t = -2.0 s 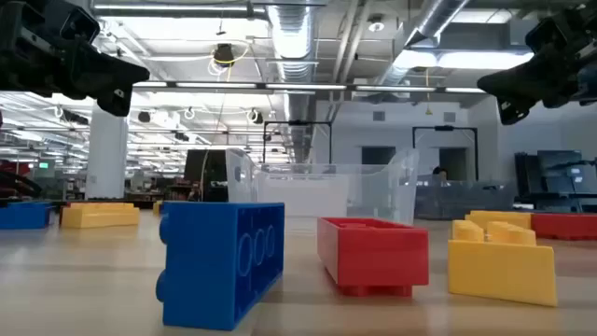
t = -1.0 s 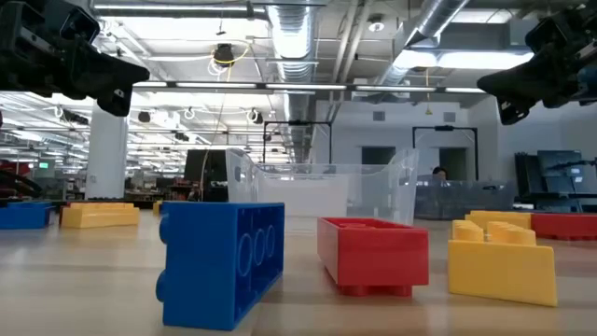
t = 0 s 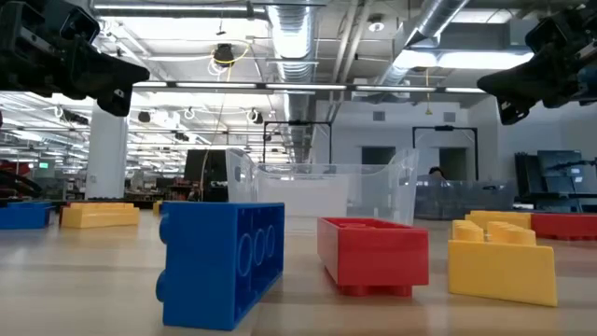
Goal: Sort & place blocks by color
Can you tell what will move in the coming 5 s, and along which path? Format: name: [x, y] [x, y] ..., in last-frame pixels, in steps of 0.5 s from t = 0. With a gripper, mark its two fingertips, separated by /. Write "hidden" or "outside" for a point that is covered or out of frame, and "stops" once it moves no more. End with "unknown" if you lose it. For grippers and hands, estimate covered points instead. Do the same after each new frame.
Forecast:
robot's right gripper: [478, 89]/[476, 91] [478, 89]/[476, 91] [478, 89]/[476, 91] [478, 89]/[476, 91] [478, 89]/[476, 91] [478, 89]/[476, 91] [478, 89]/[476, 91] [478, 86]/[475, 88] [477, 59]/[474, 62] [475, 22]/[473, 26] [450, 81]/[449, 84]

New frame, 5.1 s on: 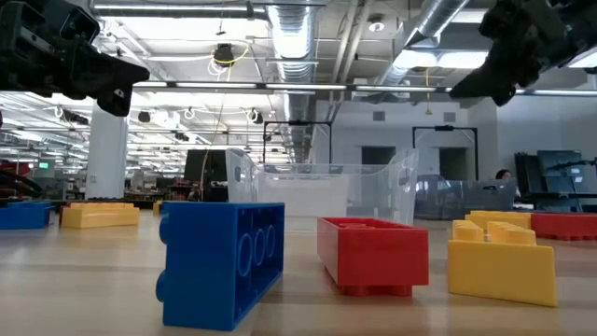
robot's right gripper: [451, 95]/[451, 97] [460, 112]/[457, 118] [455, 124]/[452, 131] [468, 160]/[465, 164] [479, 198]/[484, 200] [478, 209]/[484, 211] [467, 199]/[474, 205] [463, 206]/[468, 210] [450, 156]/[451, 164] [459, 138]/[459, 141] [468, 177]/[472, 189]

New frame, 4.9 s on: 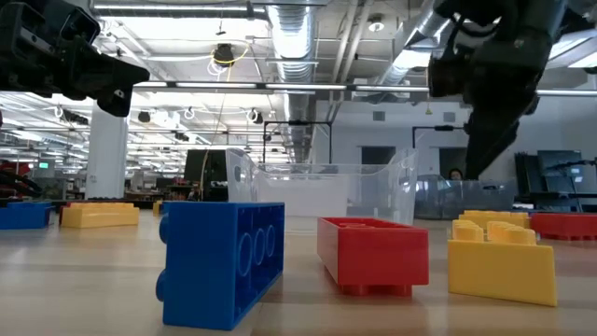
long yellow block: [493, 224] [494, 224] [497, 225] [446, 146] [404, 83] [401, 89] [426, 128] [451, 167] [448, 194] [450, 211] [450, 211]
upside-down red block: [568, 226] [568, 226] [569, 226] [576, 227] [582, 228] stops
robot's right gripper: [468, 163]/[470, 179] [476, 223]/[480, 221] [470, 226]/[470, 226] [461, 198]/[462, 202] [383, 45]/[384, 58] [392, 73]/[396, 82] [429, 122]/[438, 125] [434, 159]/[445, 160] [429, 184]/[445, 184] [412, 140]/[430, 145] [403, 87]/[412, 99]

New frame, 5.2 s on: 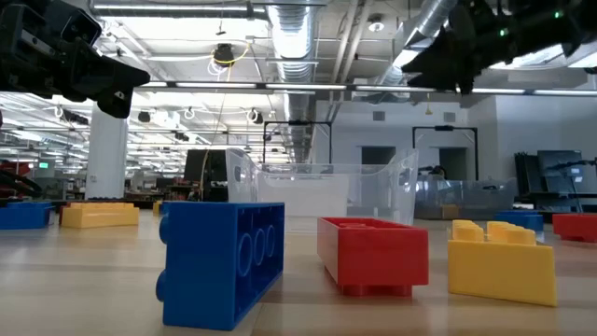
robot's left gripper: [145, 79]/[145, 79] [145, 79]/[145, 79] [145, 79]/[145, 79] [162, 64]/[162, 64] [174, 108]/[178, 101] [182, 144]/[197, 144] [172, 192]/[187, 194] [182, 191]/[197, 191] [186, 208]/[200, 206] [193, 186]/[201, 182] [191, 180]/[201, 178]
robot's right gripper: [402, 68]/[408, 82] [413, 54]/[411, 71] [443, 27]/[428, 57] [440, 15]/[426, 46] [419, 35]/[412, 58] outside/[428, 2] outside outside outside stops

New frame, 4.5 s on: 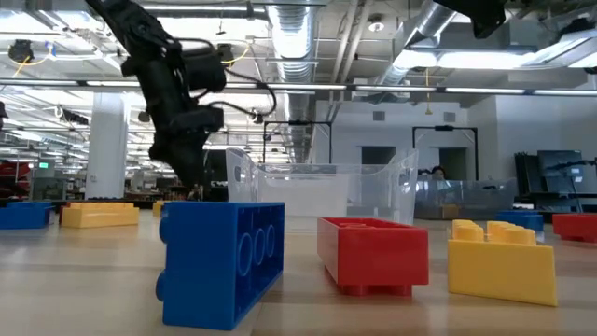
blue block: [183, 209] [183, 209] [183, 209] [189, 202] [214, 174] hidden hidden hidden hidden hidden hidden
robot's left gripper: [193, 186]/[201, 182] [191, 180]/[201, 178] [180, 206]/[191, 211] [184, 216]/[190, 218] [245, 153]/[249, 153] [289, 145]/[294, 145] [293, 161]/[305, 161] [280, 119]/[293, 117] [255, 51]/[264, 41] [138, 112]/[147, 107] [86, 183]/[99, 183]
robot's right gripper: outside outside outside outside outside outside/[430, 3] outside/[430, 8] outside/[432, 15] outside/[433, 21] stops

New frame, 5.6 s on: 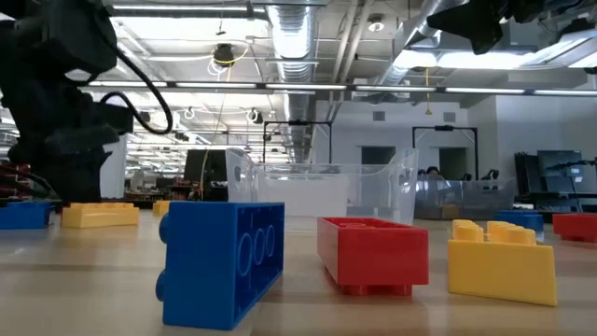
red block: [86, 214] [155, 147] [224, 80] [273, 64] [292, 122] [311, 181] [322, 217] stops
robot's left gripper: [82, 213]/[96, 217] [94, 217]/[100, 221] [190, 134]/[195, 133] [296, 56]/[299, 49] [325, 116]/[328, 110] [315, 146]/[325, 129] [300, 26]/outside [292, 0]/outside outside [272, 5]/outside [272, 10]/outside
robot's right gripper: outside/[429, 23] outside/[428, 27] outside/[428, 27] outside/[428, 27] [432, 18]/[420, 45] [406, 45]/[400, 69] [424, 24]/[414, 48] outside/[436, 28] [531, 5]/[438, 47] [594, 158]/[443, 163] [571, 279]/[448, 251]

